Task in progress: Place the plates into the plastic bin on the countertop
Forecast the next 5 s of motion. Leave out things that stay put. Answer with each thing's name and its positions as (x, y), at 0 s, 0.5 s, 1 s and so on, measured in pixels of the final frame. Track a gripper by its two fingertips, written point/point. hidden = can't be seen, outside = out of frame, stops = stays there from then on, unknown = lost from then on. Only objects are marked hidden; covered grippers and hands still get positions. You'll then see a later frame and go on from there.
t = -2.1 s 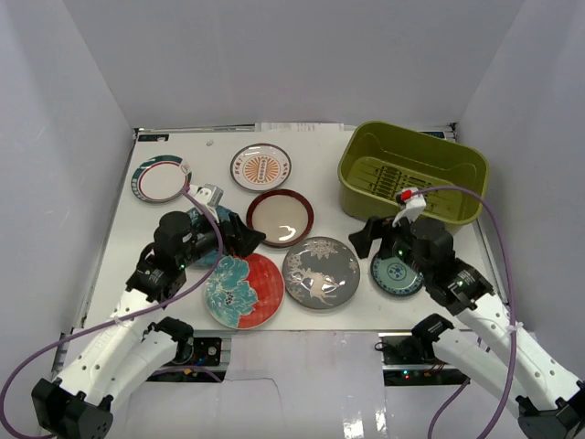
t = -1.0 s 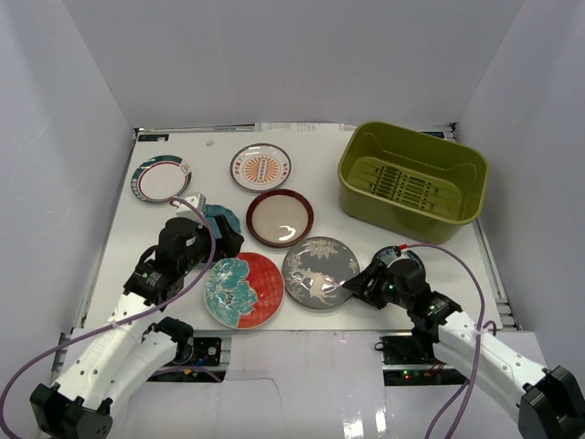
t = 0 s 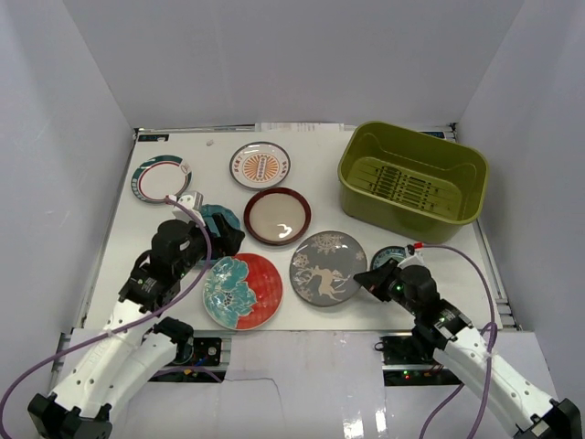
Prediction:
grey reindeer plate: (328, 268) (316, 187) (395, 126) (393, 171) (385, 192) (385, 198) stops
small blue patterned plate: (398, 271) (398, 271) (398, 271) (398, 271) (398, 271) (398, 271) (391, 276) (372, 293) (370, 192) (378, 173) (383, 186)
robot's left gripper: (217, 234)/(243, 232) (217, 226)/(242, 227) (267, 248)/(283, 255) (306, 286)/(318, 288) (337, 287)/(353, 288) (358, 277)/(374, 278) (376, 269)/(377, 269) (350, 283)/(350, 283) (337, 191)/(337, 191) (366, 156)/(366, 156) (359, 171)/(368, 173)
robot's right gripper: (355, 276)/(355, 277) (354, 193)/(354, 193) (424, 133)/(424, 133) (415, 177)/(415, 178) (407, 199)/(414, 203) (407, 196)/(430, 210) (400, 186)/(424, 198) (402, 185)/(418, 190) (427, 160)/(430, 160) (415, 181)/(417, 182) (406, 198)/(408, 198)

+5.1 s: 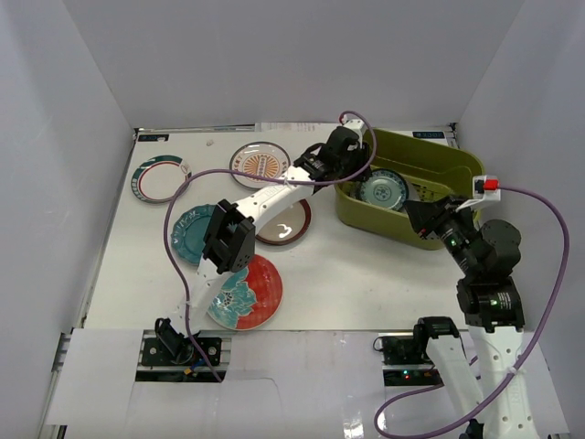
small blue patterned plate: (383, 191) (393, 198) (393, 198) (393, 198) (393, 198) (393, 198) (393, 198) (393, 198) hidden hidden hidden
red plate with teal flower: (242, 291) (242, 291) (242, 291) (242, 291) (245, 290) (259, 283) (341, 209) (399, 169) (401, 179) (399, 176) (391, 176)
teal scalloped plate: (207, 235) (207, 235) (207, 235) (207, 235) (207, 235) (207, 235) (208, 232) (209, 229) (212, 226) (212, 215) (209, 196)
robot's left gripper: (359, 172)/(371, 173) (359, 154)/(385, 159) (229, 177)/(257, 173) (194, 263)/(216, 245) (187, 281)/(200, 257) (193, 265)/(198, 247) (198, 260)/(200, 251) (201, 253)/(201, 250) (195, 240)/(196, 237) (194, 227)/(196, 225) (182, 202)/(185, 200)
robot's right gripper: (405, 200)/(408, 200) (373, 231)/(377, 231) (304, 270)/(317, 266) (278, 291)/(290, 291) (270, 288)/(274, 290) (290, 290)/(291, 290) (363, 176)/(364, 176) (421, 193)/(422, 194) (425, 191)/(426, 192) (423, 188)/(425, 189) (418, 175)/(420, 176)

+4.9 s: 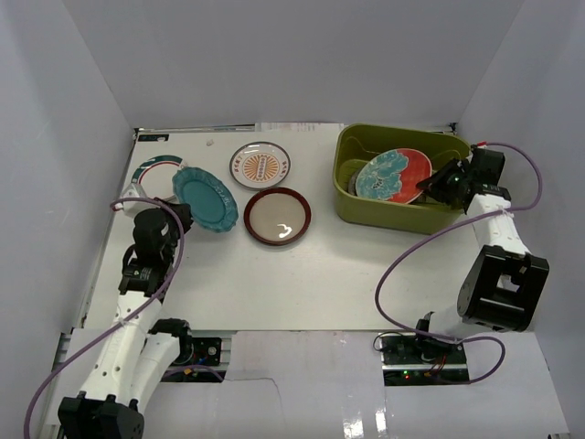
teal scalloped plate: (205, 199) (219, 189) (253, 194) (268, 183) (283, 173) (285, 187) (285, 190) (287, 196) (343, 143) (385, 153) (393, 174)
robot's left gripper: (184, 206)/(186, 204) (191, 191)/(193, 189) (220, 181)/(221, 179) (243, 166)/(244, 165) (246, 159)/(247, 158) (250, 165)/(250, 164) (251, 167)/(251, 166) (254, 174)/(254, 173) (239, 194)/(254, 182) (229, 226)/(247, 212) (239, 234)/(257, 221)
robot's right gripper: (419, 184)/(420, 185) (411, 176)/(412, 177) (400, 170)/(419, 186) (345, 176)/(358, 178) (311, 190)/(317, 188) (335, 175)/(347, 184) (333, 179)/(339, 179) (314, 188)/(314, 188) (357, 154)/(358, 155) (415, 150)/(416, 151) (415, 176)/(417, 177)

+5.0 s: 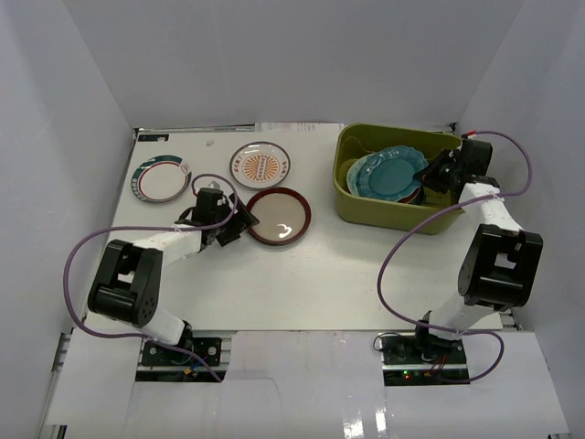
beige plate with maroon rim: (277, 216) (277, 216) (279, 214) (276, 196) (289, 177) (304, 171) (396, 149) (398, 170) (395, 175) stops
orange sunburst plate: (260, 166) (260, 166) (260, 164) (260, 164) (260, 164) (260, 164) (260, 164) (260, 164) (263, 166) (268, 186) (291, 183)
robot's left gripper: (239, 234)/(257, 221) (244, 227)/(251, 222) (248, 219)/(248, 219) (239, 203)/(239, 203) (255, 182)/(255, 182) (257, 174)/(270, 166) (231, 183)/(247, 171) (231, 185)/(245, 174) (237, 170)/(237, 170) (242, 189)/(242, 189) (264, 188)/(265, 188)
robot's right gripper: (415, 176)/(417, 177) (411, 170)/(432, 185) (420, 150)/(442, 164) (400, 145)/(418, 150) (331, 178)/(346, 175) (327, 169)/(330, 170) (420, 150)/(423, 153) (416, 172)/(421, 177) (428, 159)/(448, 175) (341, 157)/(362, 157) (317, 174)/(320, 174)

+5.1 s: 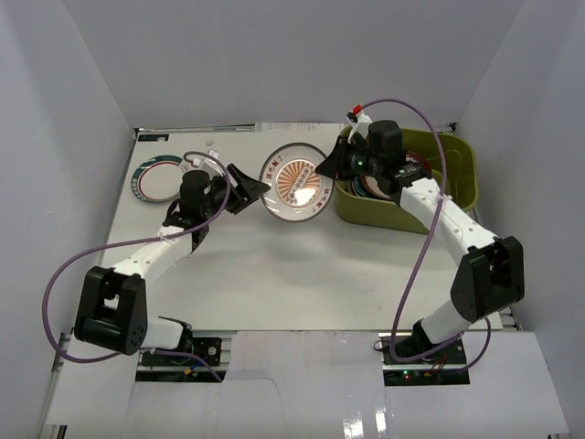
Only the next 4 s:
orange sunburst plate: (296, 182) (401, 160) (394, 170) stops
white plate with green and red rim: (161, 178) (161, 178) (161, 178) (172, 179) (204, 175) (258, 177) (332, 168) (394, 159) (388, 168)
robot's left gripper: (256, 195)/(268, 185) (184, 201)/(199, 180) (150, 223)/(161, 199) (154, 196)/(155, 195) (186, 194)/(186, 194) (236, 182)/(236, 182) (235, 190)/(249, 183) (238, 215)/(260, 216) (238, 206)/(260, 209)
robot's right gripper: (318, 168)/(319, 168) (424, 160)/(425, 161) (423, 162)/(440, 178) (416, 151)/(437, 163) (322, 168)/(339, 168) (290, 174)/(309, 175) (353, 151)/(354, 151) (415, 166)/(422, 171) (432, 147)/(457, 162)

